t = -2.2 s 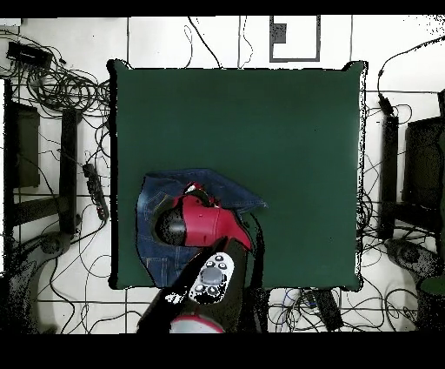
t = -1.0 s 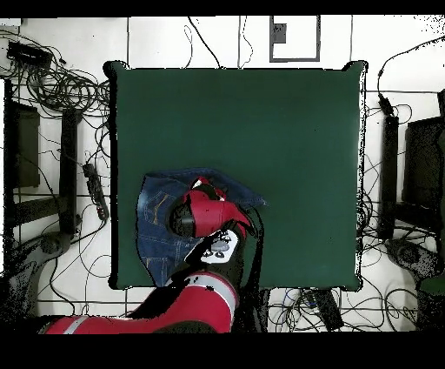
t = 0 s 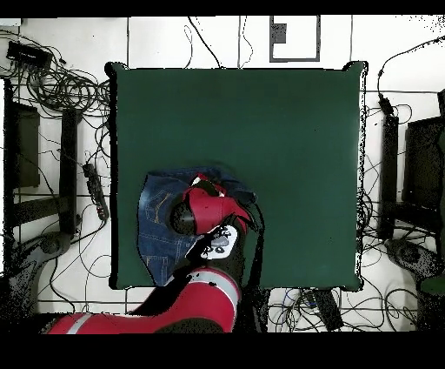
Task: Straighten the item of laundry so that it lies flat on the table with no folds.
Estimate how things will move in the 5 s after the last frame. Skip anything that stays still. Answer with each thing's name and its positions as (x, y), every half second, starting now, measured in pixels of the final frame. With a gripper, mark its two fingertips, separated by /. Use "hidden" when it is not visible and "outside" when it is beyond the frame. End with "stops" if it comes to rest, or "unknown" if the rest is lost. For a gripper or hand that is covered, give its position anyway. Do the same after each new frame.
blue jeans: (186, 219) (186, 213) (189, 201) (199, 179) (209, 165) (211, 156) (213, 151) stops
gripper: (220, 180)/(220, 180) (215, 166)/(215, 166) (210, 135)/(210, 135) (237, 109)/(237, 109) (260, 85)/(260, 85) (260, 69)/(260, 69) (256, 60)/(271, 63) (267, 40)/(283, 43) (262, 54)/(277, 56) (243, 79)/(259, 80) (233, 96)/(248, 97)

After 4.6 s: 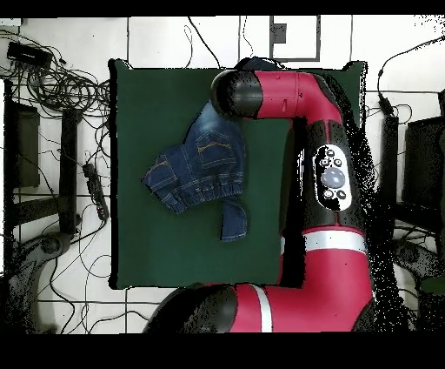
blue jeans: (214, 149) (214, 149) (214, 149) (214, 149) (214, 149) (214, 149) (214, 149) (213, 149) (204, 149) (191, 151) (186, 151)
gripper: (240, 84)/(256, 85) (232, 98)/(247, 99) (229, 103)/(243, 104) (223, 107)/(236, 108) (219, 114)/(232, 116) (218, 116)/(231, 118) (226, 116)/(226, 116) (225, 117)/(225, 117) (195, 125)/(195, 125) (142, 126)/(142, 126) (139, 134)/(139, 134)

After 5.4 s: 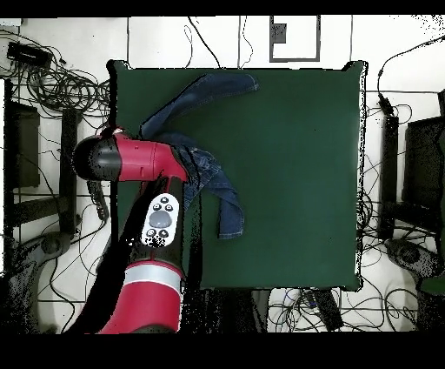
blue jeans: (186, 151) (186, 148) (188, 139) stops
gripper: (139, 136)/(145, 141) (138, 133)/(149, 142) (173, 122)/(184, 132) (238, 118)/(248, 130) (268, 124)/(277, 136) (248, 132)/(259, 142) (234, 132)/(245, 142) (230, 132)/(241, 141) (223, 135)/(234, 144) (223, 147)/(229, 152) (225, 149)/(226, 149)

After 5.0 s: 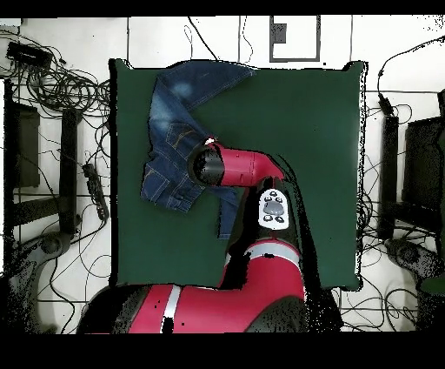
blue jeans: (190, 138) (190, 138) (186, 137) (175, 138) (167, 140) (160, 141) stops
gripper: (225, 149)/(226, 149) (225, 148)/(225, 149) (202, 145)/(203, 146) (157, 140)/(158, 140) (128, 147)/(129, 147) (100, 160)/(101, 160) (95, 159)/(103, 172) (94, 157)/(101, 171) (108, 147)/(115, 161) (200, 133)/(208, 150) (315, 153)/(322, 170)

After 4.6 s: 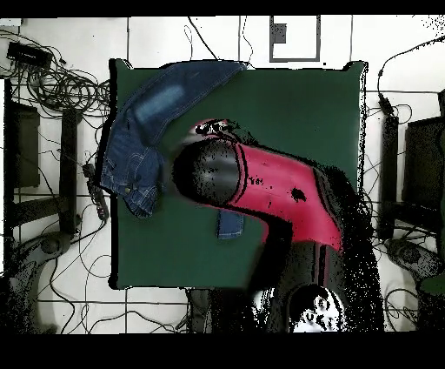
gripper: (226, 132)/(233, 149) (321, 159)/(328, 175) (302, 184)/(310, 197) (277, 197)/(285, 208) (265, 202)/(273, 213) (250, 209)/(259, 219) (236, 216)/(245, 225) (233, 219)/(242, 229) (235, 221)/(243, 230) (241, 226)/(241, 226) (240, 226)/(240, 226)

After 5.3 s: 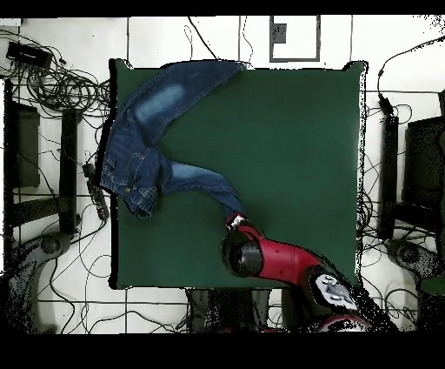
blue jeans: (160, 143) (168, 147) (179, 153) (185, 154) (188, 152) (190, 149) (190, 147) (191, 143) (196, 138) (199, 136) (200, 135)
gripper: (246, 222)/(246, 222) (280, 219)/(280, 219) (304, 215)/(304, 215) (315, 211)/(315, 211) (322, 194)/(322, 194) (324, 160)/(324, 160) (315, 134)/(315, 134) (315, 120)/(315, 120) (319, 91)/(319, 91) (317, 75)/(333, 78) (319, 72)/(335, 75)

